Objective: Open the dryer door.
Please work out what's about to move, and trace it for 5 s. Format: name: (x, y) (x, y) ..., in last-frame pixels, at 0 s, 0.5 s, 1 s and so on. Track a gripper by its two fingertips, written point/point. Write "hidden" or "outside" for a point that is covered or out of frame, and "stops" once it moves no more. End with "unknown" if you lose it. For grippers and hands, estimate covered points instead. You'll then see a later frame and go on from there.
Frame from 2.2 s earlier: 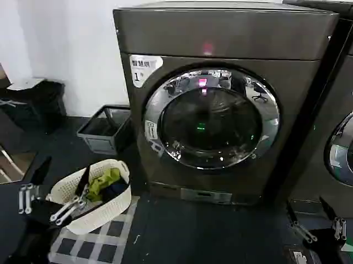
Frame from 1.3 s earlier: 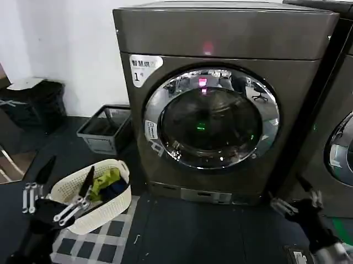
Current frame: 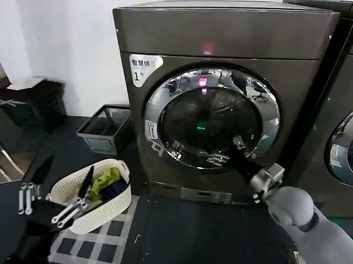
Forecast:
round chrome-rimmed dryer door: (211, 119) (211, 119) (211, 119) (211, 119) (211, 119) (211, 119) (211, 119) (210, 120) (208, 126) (207, 132) (208, 138)
left gripper: (54, 155)/(93, 166) (54, 155)/(93, 166) (54, 155)/(93, 166) (54, 155)/(93, 166) (54, 155)/(93, 166) (54, 155)/(93, 166) (54, 155)/(93, 166) (54, 155)/(93, 166) (59, 154)/(93, 165) (70, 140)/(99, 150) (88, 132)/(115, 143)
right gripper: (199, 153)/(225, 130) (183, 149)/(207, 126) (170, 145)/(194, 123) (161, 144)/(183, 122) (152, 142)/(172, 122) (145, 141)/(164, 122) (141, 141)/(158, 122) (136, 147)/(155, 126) (138, 164)/(154, 137) (144, 180)/(157, 148) (159, 192)/(172, 156)

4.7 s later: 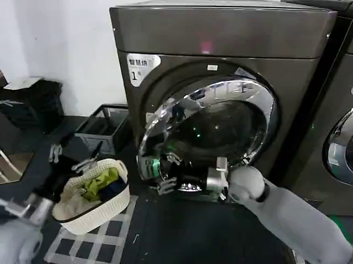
round chrome-rimmed dryer door: (206, 135) (210, 140) (213, 146) (218, 152) (223, 158) (241, 165) (278, 172) (315, 179) (330, 176) (337, 172) (339, 171)
left gripper: (74, 132)/(102, 141) (97, 133)/(123, 143) (120, 133)/(144, 145) (151, 135)/(168, 151) (183, 138)/(193, 157) (218, 146)/(224, 169) (256, 164)/(263, 189) (295, 182)/(302, 209) (312, 185)/(325, 215) (308, 188)/(324, 220) (301, 194)/(315, 223)
right gripper: (148, 186)/(160, 152) (166, 196)/(180, 159) (185, 205)/(199, 166) outside outside outside outside outside outside outside outside

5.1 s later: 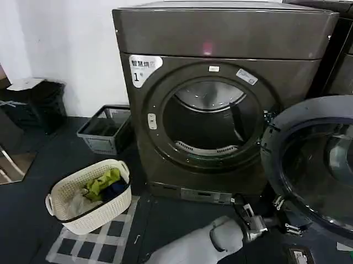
left gripper: (299, 195)/(313, 224) (323, 188)/(347, 218) (242, 174)/(264, 200) (161, 160)/(180, 181) (119, 166)/(130, 179) (93, 177)/(98, 181) (89, 180)/(98, 184) (78, 184)/(95, 176) (75, 182)/(97, 172) stops

